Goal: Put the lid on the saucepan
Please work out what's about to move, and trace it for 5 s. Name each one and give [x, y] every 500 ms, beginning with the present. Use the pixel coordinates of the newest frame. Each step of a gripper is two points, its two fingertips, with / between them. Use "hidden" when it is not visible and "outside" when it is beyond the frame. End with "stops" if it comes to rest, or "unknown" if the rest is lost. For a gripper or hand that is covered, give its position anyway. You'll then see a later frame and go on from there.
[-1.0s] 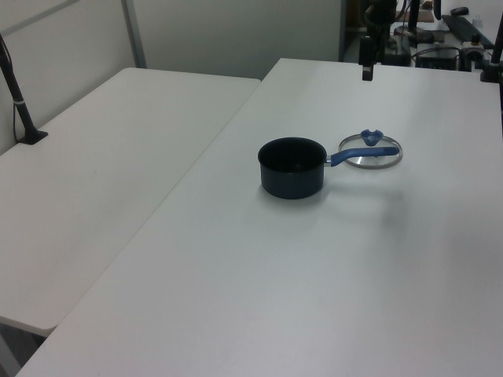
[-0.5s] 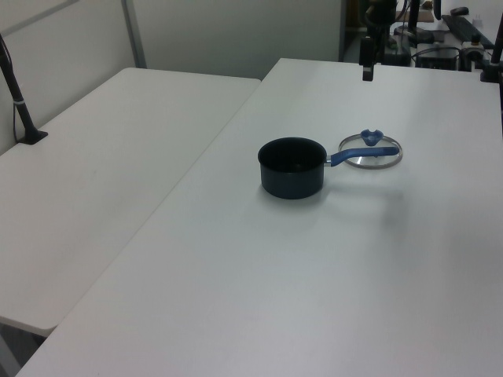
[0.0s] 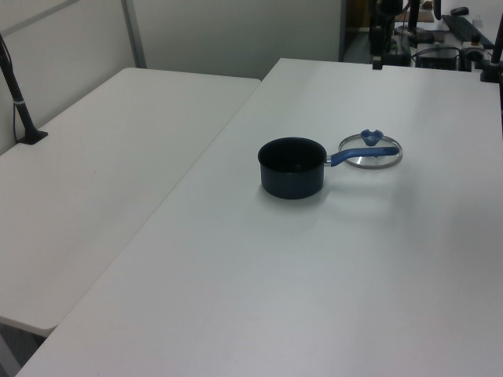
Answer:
glass lid with blue knob: [371, 149] [371, 149] [371, 149] [371, 149] [366, 138] [348, 118] [313, 127] [295, 139] [294, 140] [293, 144] [293, 148]
gripper: [385, 53]/[377, 70] [395, 77]/[391, 92] [382, 113]/[380, 129] [373, 132]/[371, 148] [372, 136]/[371, 147] [353, 94]/[351, 105] [318, 105]/[315, 116] [301, 125]/[296, 137] [299, 127]/[294, 139] [298, 130]/[293, 142] [298, 134]/[294, 146]

